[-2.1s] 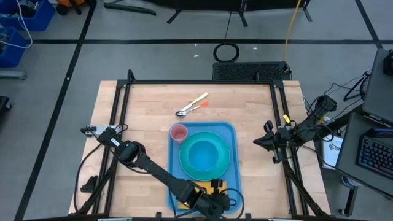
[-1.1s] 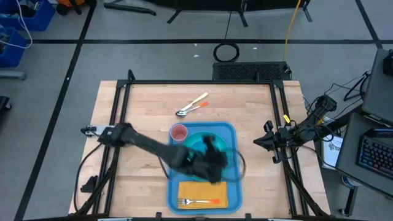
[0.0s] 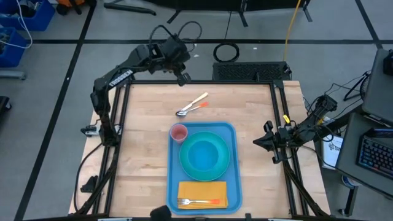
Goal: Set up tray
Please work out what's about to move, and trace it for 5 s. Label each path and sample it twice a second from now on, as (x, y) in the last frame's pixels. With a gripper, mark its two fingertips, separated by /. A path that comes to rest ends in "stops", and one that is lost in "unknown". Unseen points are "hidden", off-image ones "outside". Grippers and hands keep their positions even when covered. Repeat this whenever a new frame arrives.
robot's left gripper: (183, 64)/(184, 65) (185, 76)/(185, 77) (189, 86)/(190, 89) (191, 96)/(194, 104) (193, 105)/(195, 112) (193, 105)/(195, 112) (191, 108)/(192, 114) stops

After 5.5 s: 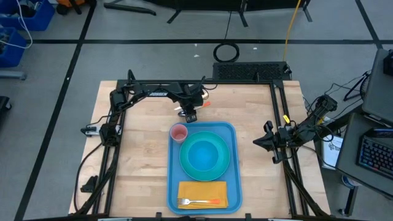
orange-handled spoon: (193, 109) (193, 108) (193, 107) (192, 107) (193, 107) (194, 109) (194, 108) (194, 107) (195, 116) (196, 137) (194, 159)
robot's left gripper: (190, 110)/(192, 115) (190, 107)/(191, 112) (191, 105)/(192, 110) (190, 106)/(191, 111) (190, 107)/(191, 111) (192, 112)/(192, 112) (192, 112)/(192, 112) (192, 108)/(192, 108) (193, 114)/(193, 115) (194, 138)/(194, 138) (190, 161)/(190, 161)

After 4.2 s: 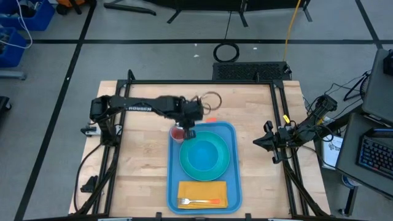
orange-handled spoon: (195, 123) (196, 146) (192, 168) (195, 178) (197, 187) (197, 190) (197, 192) (198, 194) (199, 195) stops
robot's left gripper: (193, 123)/(193, 123) (193, 146)/(193, 146) (188, 167)/(188, 168) (189, 183)/(189, 183) (192, 187)/(192, 188) (194, 191)/(194, 191) (194, 194)/(194, 195) stops

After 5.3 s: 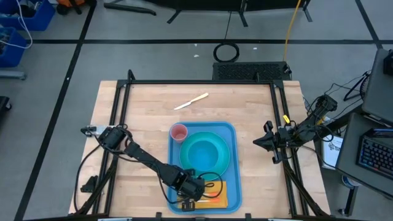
robot's left gripper: (196, 194)/(196, 195) (197, 194)/(197, 194) (197, 194)/(197, 199) (199, 189)/(199, 194) (197, 143)/(197, 148) (190, 105)/(191, 109) (183, 89)/(184, 93) (184, 91)/(185, 95) (188, 98)/(188, 99) (184, 95)/(184, 95) (180, 94)/(180, 94)
robot's right gripper: (253, 143)/(253, 143) (253, 143)/(253, 143) (253, 143)/(253, 143) (253, 143)/(253, 143) (253, 143)/(253, 143) (253, 143)/(253, 143) (253, 143)/(253, 143) (253, 143)/(253, 143) (253, 143)/(253, 143) (255, 140)/(255, 140) (258, 137)/(258, 137)

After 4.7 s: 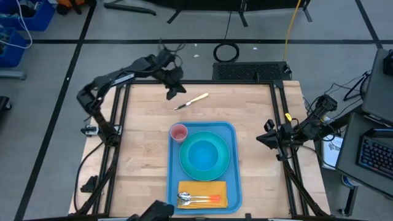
robot's left gripper: (185, 93)/(185, 93) (176, 99)/(176, 99) (176, 105)/(176, 105) (177, 111)/(177, 111) (177, 116)/(177, 116) (176, 116)/(176, 117) (176, 116)/(176, 117) (177, 119)/(177, 120) stops
robot's right gripper: (256, 139)/(256, 139) (261, 132)/(261, 132) (249, 127)/(249, 127) (231, 116)/(231, 116) (221, 99)/(221, 99) (210, 88)/(210, 88) (205, 80)/(205, 80) (210, 68)/(210, 68) (210, 88)/(211, 86) (207, 97)/(207, 93) (207, 98)/(207, 94)

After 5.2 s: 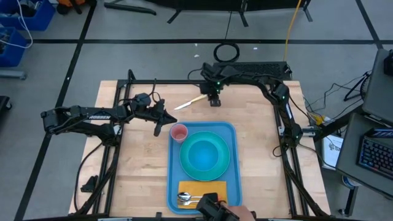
cream-handled knife: (192, 101) (192, 101) (192, 101) (191, 101) (191, 101) (191, 101) (193, 99) (194, 97) (197, 100) (203, 110) (203, 129)
robot's right gripper: (208, 99)/(208, 95) (209, 96)/(208, 91) (207, 96)/(206, 89) (206, 96)/(205, 90) (207, 98)/(206, 93) (207, 98)/(206, 95) (206, 97)/(206, 95) (208, 93)/(208, 91) (217, 96)/(217, 94) (224, 108)/(224, 106) (225, 130)/(225, 128)

